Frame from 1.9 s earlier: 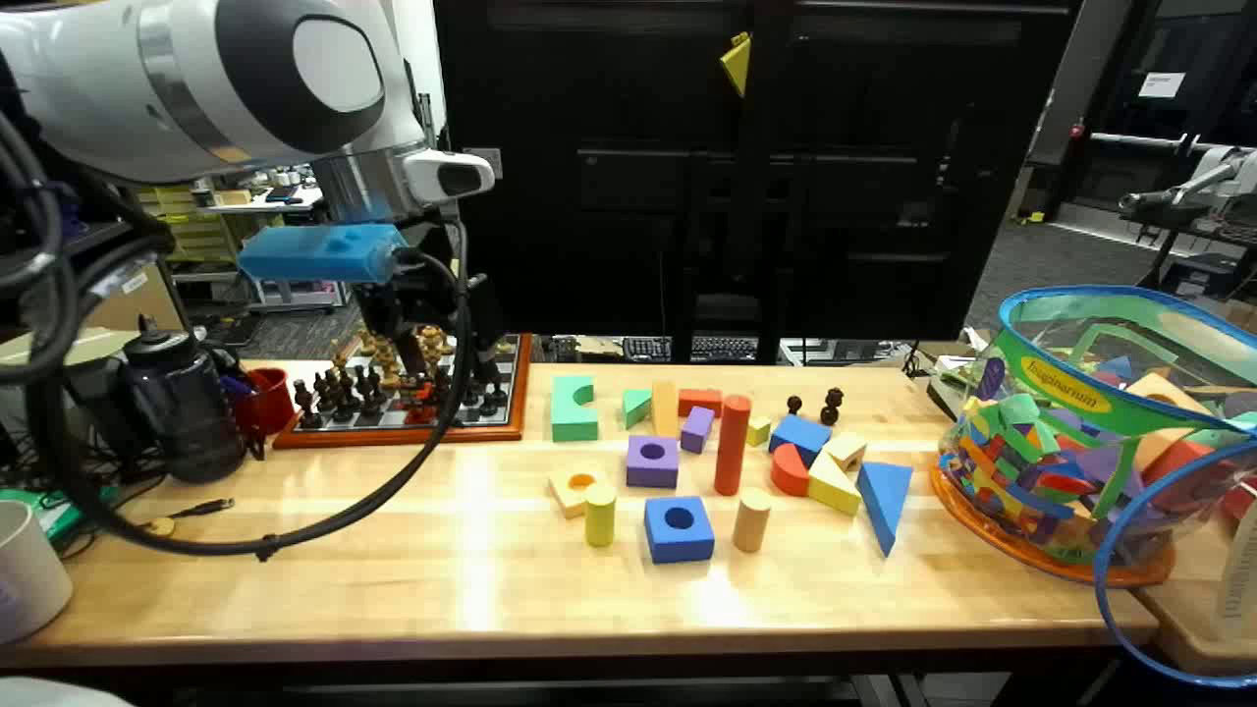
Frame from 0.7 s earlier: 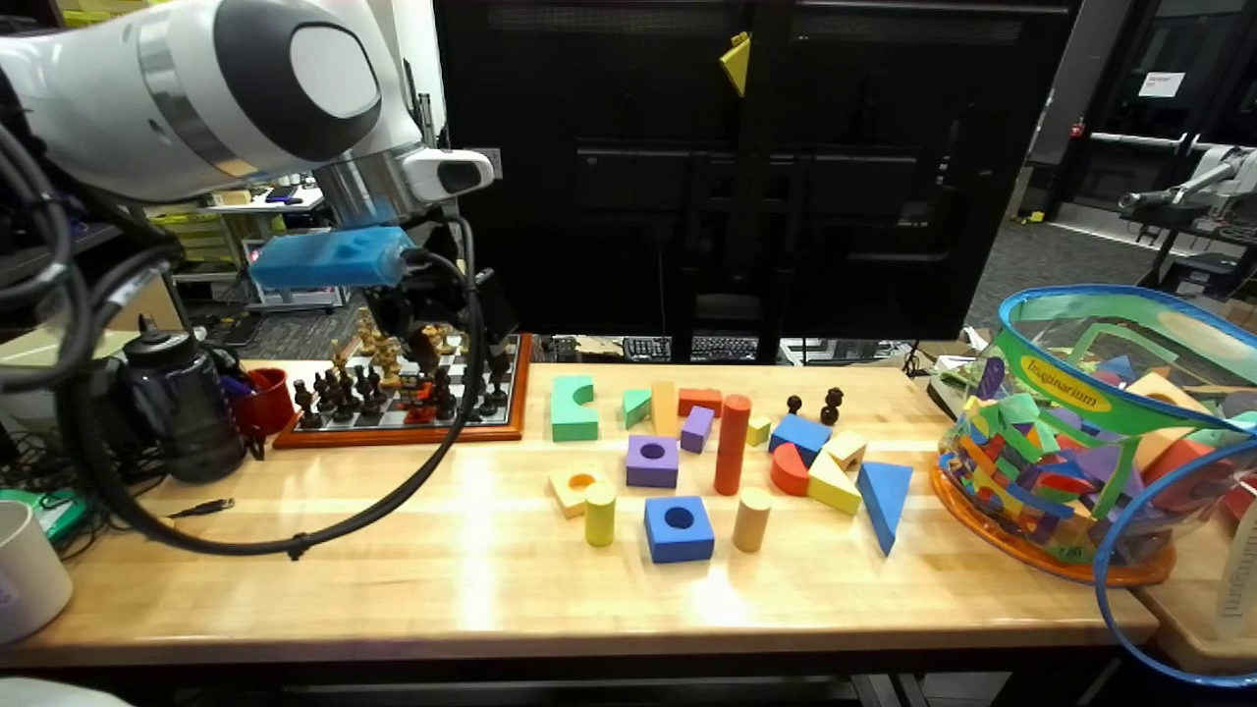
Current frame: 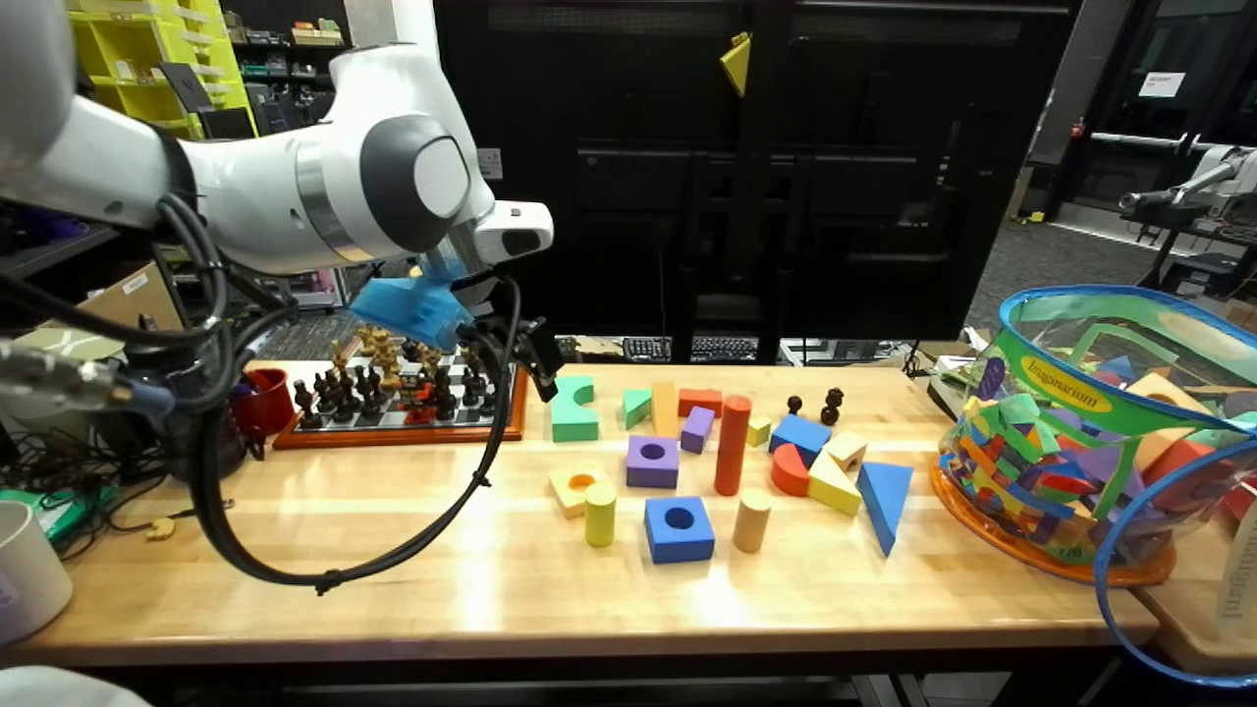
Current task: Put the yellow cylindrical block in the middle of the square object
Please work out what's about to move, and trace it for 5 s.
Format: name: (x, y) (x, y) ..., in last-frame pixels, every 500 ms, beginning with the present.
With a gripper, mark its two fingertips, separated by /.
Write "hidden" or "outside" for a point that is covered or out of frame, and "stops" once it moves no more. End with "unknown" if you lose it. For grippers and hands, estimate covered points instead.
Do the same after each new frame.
yellow cylinder block: (599, 515) (599, 515) (599, 515) (599, 515) (599, 515) (599, 515) (599, 514) (596, 510) (586, 469) (576, 429) (579, 413)
gripper: (549, 396)/(499, 377) (570, 417)/(529, 385) (586, 460)/(549, 421) (601, 492)/(566, 449) (614, 505)/(581, 460) (617, 515)/(586, 470) (611, 510)/(595, 485) (608, 506)/(595, 486) (587, 477)/(571, 460) (586, 420)/(568, 408) (592, 402)/(571, 392)

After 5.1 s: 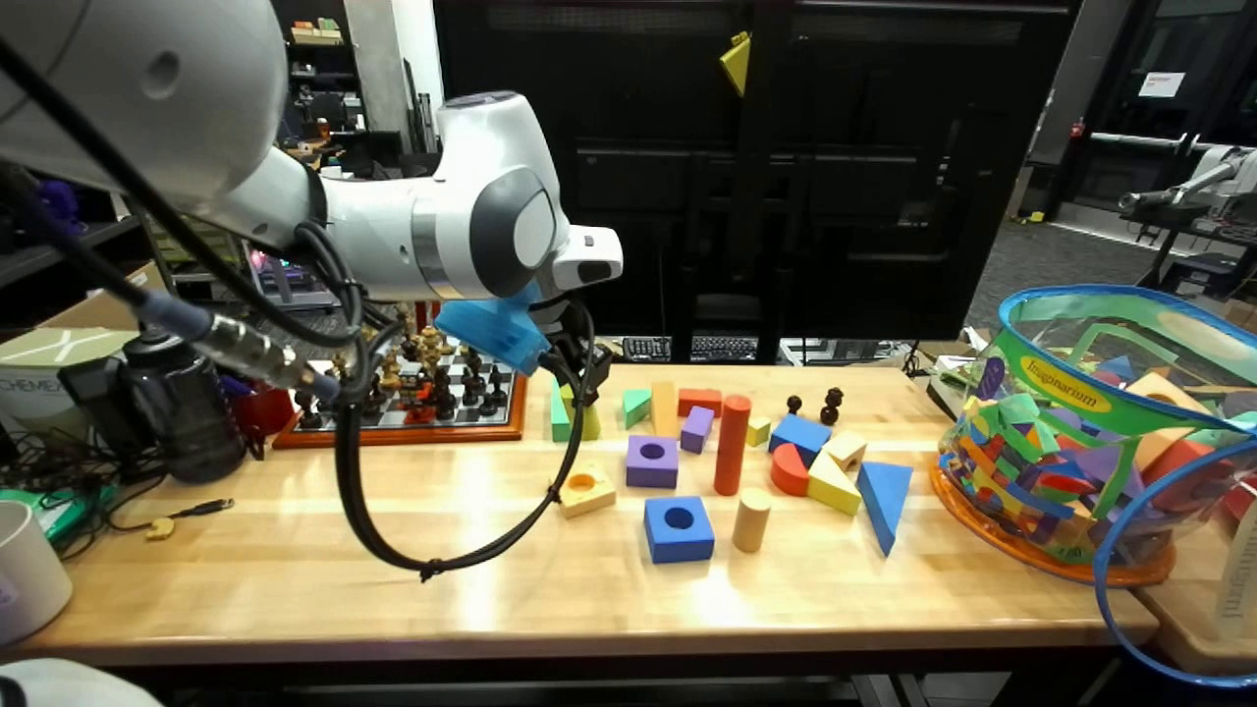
yellow cylinder block: (579, 410) (566, 419) (567, 441) (567, 456) (573, 458) stops
gripper: (591, 401)/(570, 391) (578, 410)/(556, 400) (582, 432)/(559, 422) (581, 449)/(558, 439) (589, 448)/(565, 438) (591, 444)/(568, 435) (587, 450)/(564, 440) stops

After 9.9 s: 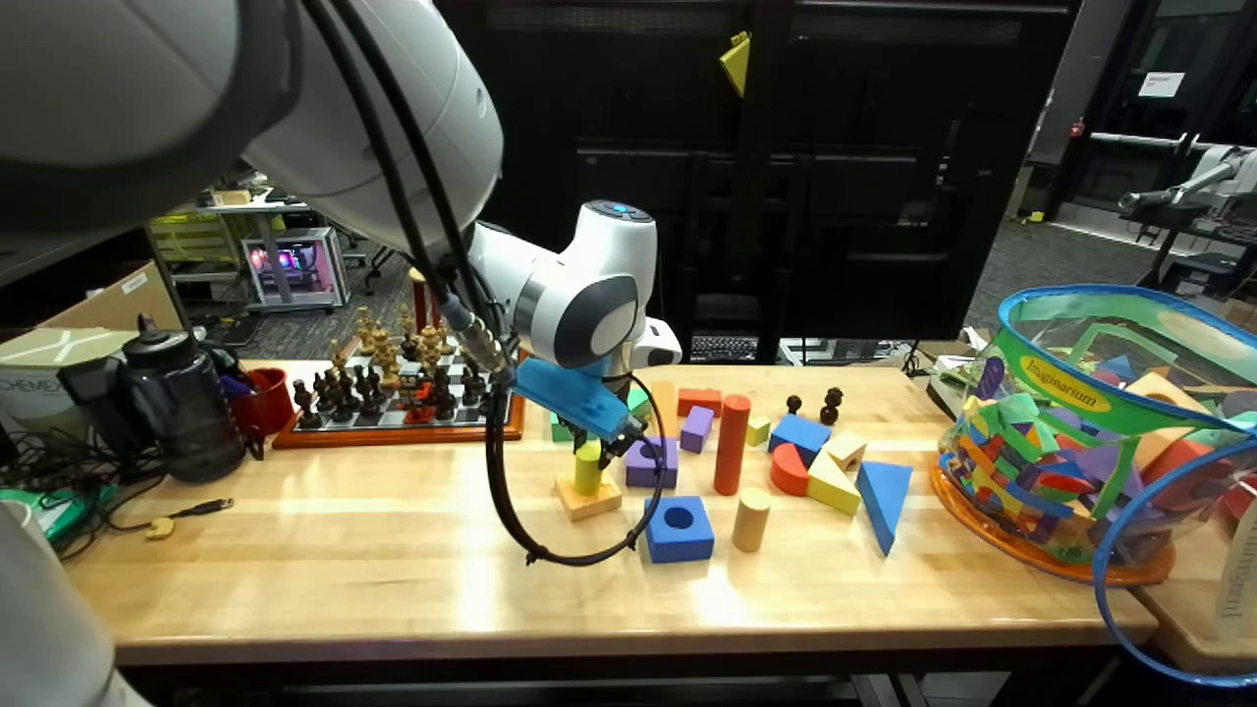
gripper: (603, 466)/(581, 453) (602, 466)/(580, 454) (613, 477)/(572, 456) (625, 468)/(573, 445) (625, 429)/(574, 407) (653, 406)/(608, 375) (679, 403)/(649, 360) (695, 402)/(675, 357) (697, 402)/(679, 358) (718, 385)/(704, 338) (742, 383)/(729, 335)

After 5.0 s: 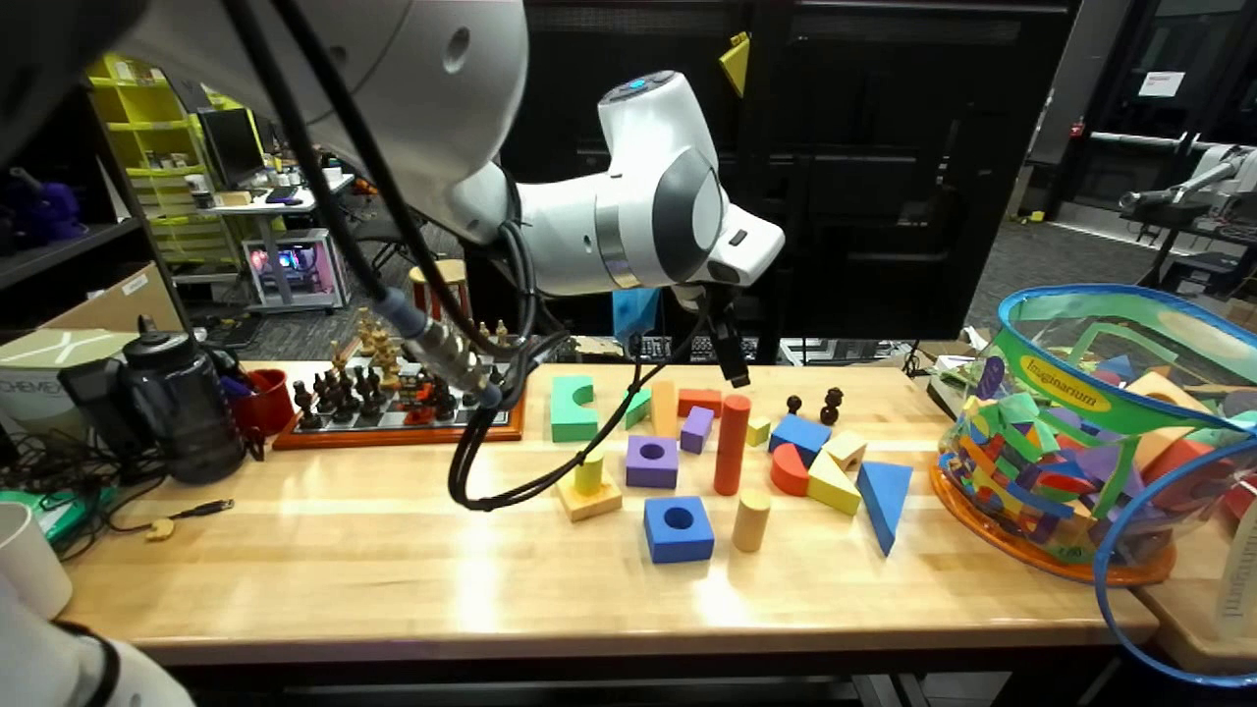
gripper: (742, 383)/(729, 335) (756, 378)/(742, 333) (771, 395)/(756, 351) (755, 417)/(743, 375) (762, 421)/(751, 379) (762, 429)/(752, 387) (752, 427)/(743, 385) (752, 427)/(744, 388) (748, 432)/(740, 394) (740, 427)/(736, 408) (741, 423)/(737, 406)

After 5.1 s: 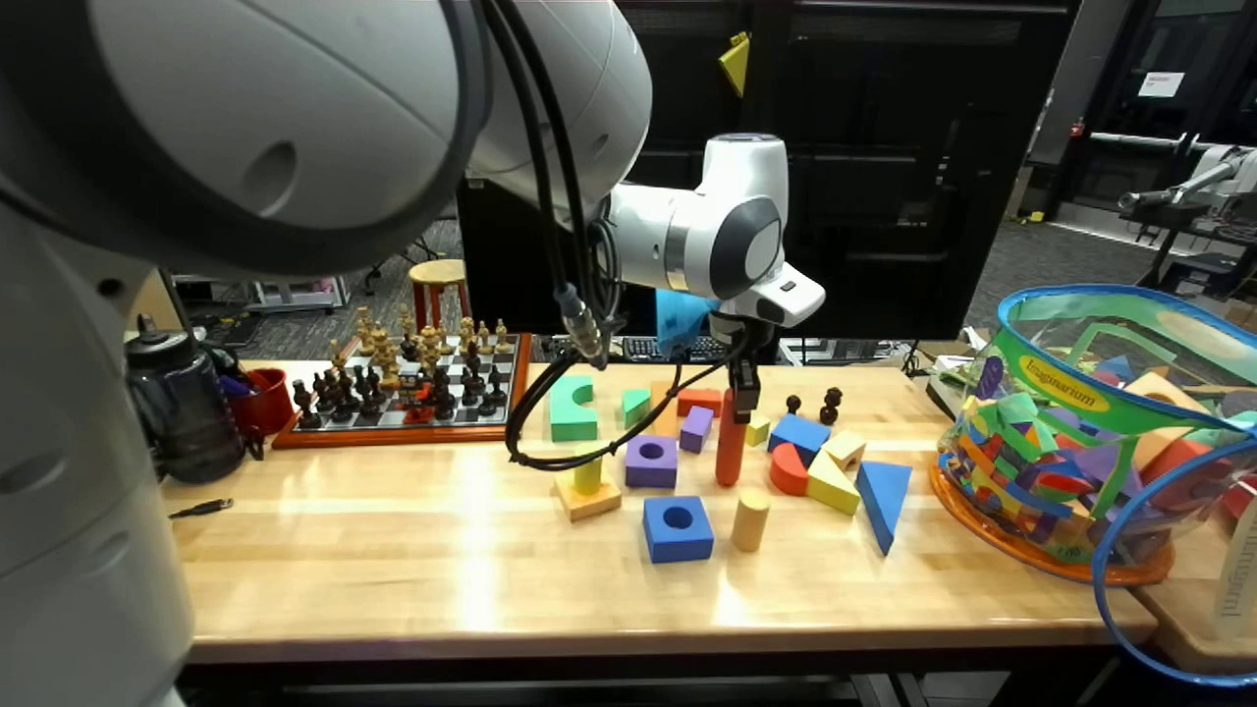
tall red cylinder block: (733, 436) (737, 421) (709, 401) (670, 384) (666, 383) (667, 380) (667, 385) (665, 393) (661, 398) (658, 402) (656, 410)
gripper: (742, 422)/(738, 404) (747, 407)/(742, 389) (720, 385)/(712, 367) (683, 366)/(672, 349) (677, 365)/(664, 348) (679, 362)/(666, 346) (681, 368)/(668, 353) (677, 377)/(665, 363) (673, 380)/(661, 365) (671, 383)/(659, 368) (668, 393)/(656, 378)

